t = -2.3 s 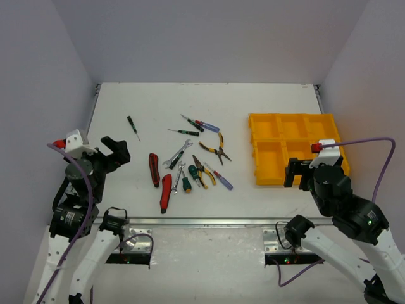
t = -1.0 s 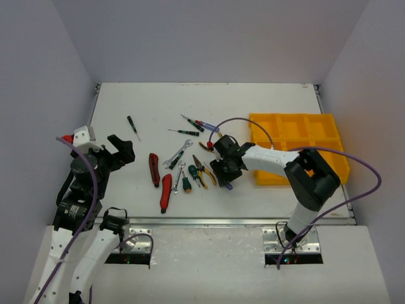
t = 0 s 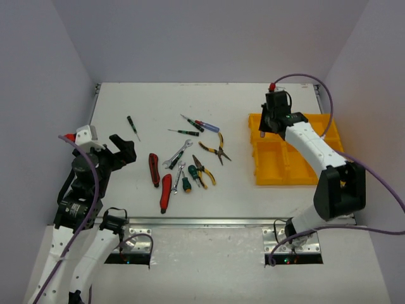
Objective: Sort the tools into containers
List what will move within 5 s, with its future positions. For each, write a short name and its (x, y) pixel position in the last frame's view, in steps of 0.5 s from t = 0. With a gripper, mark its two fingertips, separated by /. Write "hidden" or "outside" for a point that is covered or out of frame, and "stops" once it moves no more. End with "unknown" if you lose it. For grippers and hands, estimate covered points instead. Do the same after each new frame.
blue-handled screwdriver: (207, 126) (207, 126) (207, 126) (207, 126) (205, 124) (238, 99) hidden hidden (266, 127) stops
robot's right gripper: (261, 127)/(263, 127) (262, 121)/(267, 123) (245, 108)/(261, 112) (203, 123)/(210, 117) (211, 129)/(212, 127) (216, 122)/(218, 120) (267, 107)/(270, 109) (264, 128)/(266, 130) (257, 124)/(272, 133) (222, 124)/(243, 122) (199, 135)/(207, 129)

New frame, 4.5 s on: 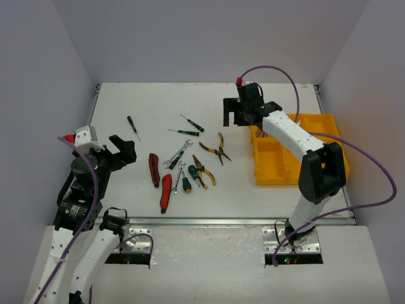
black and green precision screwdriver: (194, 124) (194, 124) (194, 124) (196, 124) (253, 91) (286, 121) (289, 128) (288, 129) hidden hidden hidden
black and green precision screwdriver: (133, 126) (133, 126) (133, 126) (133, 126) (133, 126) (133, 126) hidden hidden hidden (154, 124) (193, 123)
robot's left gripper: (109, 148)/(132, 142) (109, 148)/(133, 142) (109, 148)/(133, 142) (109, 148)/(133, 142) (109, 148)/(132, 142) (109, 148)/(133, 142) (112, 148)/(135, 141) (121, 144)/(138, 130) (126, 131)/(137, 122) (132, 126)/(133, 126) (203, 118)/(204, 117)
robot's right gripper: (226, 122)/(247, 121) (200, 136)/(208, 131) (193, 122)/(198, 118) (197, 125)/(197, 125) (234, 97)/(234, 97) (293, 125)/(294, 125) (285, 122)/(297, 127) (253, 120)/(272, 123) (245, 150)/(260, 149) (240, 152)/(253, 150) (216, 158)/(223, 155)

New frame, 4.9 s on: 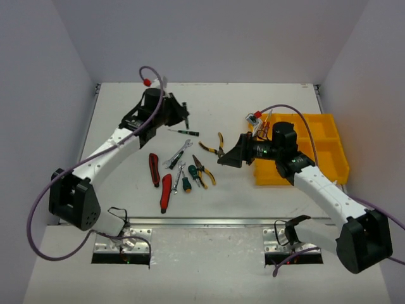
black and green precision screwdriver: (186, 117) (212, 138) (222, 145) (234, 137) (276, 123) (291, 124) (291, 129) stops
black and green precision screwdriver: (186, 132) hidden hidden hidden (186, 132) (186, 132) (186, 132) (186, 132) (186, 133) (185, 134) (202, 127)
robot's left gripper: (183, 114)/(184, 113) (224, 147)/(224, 147) (223, 140)/(224, 140) (214, 139)/(228, 138) (148, 125)/(172, 120) (133, 146)/(159, 144) (138, 149)/(164, 147) (152, 143)/(173, 136) (175, 134)/(189, 124) (183, 134)/(185, 132) (198, 131)/(198, 131)
robot's right gripper: (219, 160)/(226, 157) (216, 154)/(221, 152) (215, 157)/(220, 154) (218, 155)/(218, 154) (273, 131)/(273, 131) (290, 126)/(291, 126) (286, 123)/(299, 129) (253, 119)/(274, 121) (246, 158)/(265, 159) (245, 159)/(263, 159) (236, 165)/(249, 164)

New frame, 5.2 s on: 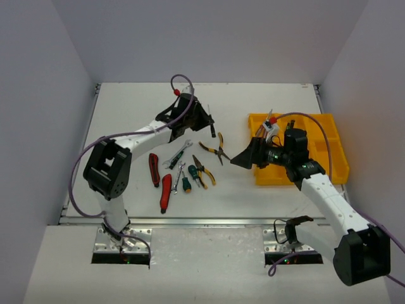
black and green precision screwdriver: (211, 125) (224, 151) (224, 151) (231, 141) (257, 133) (283, 124) stops
stubby green screwdriver with orange cap: (186, 183) (186, 183) (186, 183) (186, 183) (186, 183) (186, 183) (186, 183) (186, 183) (188, 183) (195, 184) (197, 185)
small silver wrench: (178, 178) (178, 178) (178, 178) (178, 178) (178, 178) (178, 178) (178, 178) (178, 178) (180, 177) (185, 176) (187, 175)
robot's left gripper: (212, 122)/(212, 122) (227, 147)/(228, 147) (226, 147)/(226, 147) (210, 140)/(226, 137) (149, 136)/(173, 131) (143, 149)/(167, 150) (142, 154)/(165, 149) (165, 154)/(183, 151) (175, 161)/(182, 161) (179, 160)/(181, 160) (179, 157)/(181, 157)
robot's right gripper: (232, 161)/(242, 160) (223, 153)/(228, 153) (217, 156)/(219, 156) (220, 155)/(221, 155) (281, 129)/(283, 130) (286, 127)/(294, 130) (276, 118)/(293, 123) (252, 146)/(272, 148) (249, 147)/(267, 147) stops

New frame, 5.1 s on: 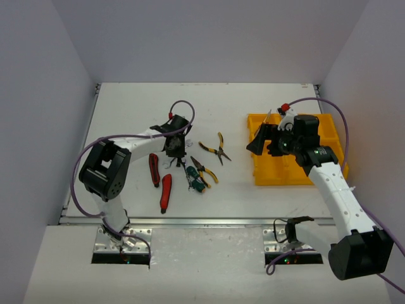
black and green precision screwdriver: (180, 156) (194, 150) (227, 153) (241, 135) (289, 118) (291, 125) stops
robot's left gripper: (179, 156)/(181, 156) (202, 149)/(203, 149) (227, 156)/(228, 157) (208, 149)/(225, 151) (160, 150)/(183, 152) (141, 152)/(165, 153) (123, 154)/(148, 148) stops
robot's right gripper: (248, 147)/(266, 147) (236, 150)/(246, 151) (224, 148)/(226, 148) (232, 135)/(232, 135) (299, 111)/(299, 111) (288, 113)/(303, 120) (227, 123)/(246, 121) (193, 178)/(204, 168) (195, 191)/(202, 184) (196, 190)/(201, 185) (258, 123)/(265, 122)

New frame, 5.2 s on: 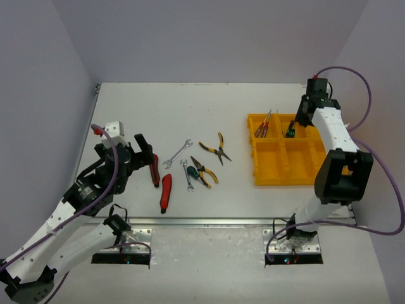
stubby green screwdriver: (194, 174) (194, 174) (194, 174) (194, 174) (194, 174) (194, 174) (197, 170) (201, 165) hidden hidden (313, 127)
robot's left gripper: (125, 151)/(151, 147) (135, 151)/(160, 150) (136, 151)/(160, 150) (122, 149)/(147, 145) (121, 150)/(146, 144) (122, 150)/(147, 144) (123, 150)/(148, 145) (123, 150)/(148, 145) (128, 150)/(153, 147) stops
robot's right gripper: (301, 121)/(307, 123) (317, 123)/(324, 125) (302, 113)/(318, 117) (205, 155)/(217, 149) (185, 171)/(192, 166) (188, 172)/(193, 169) (188, 173)/(193, 169) (226, 120)/(232, 118) (324, 106)/(330, 107) (316, 107)/(327, 109) (285, 101)/(308, 107)

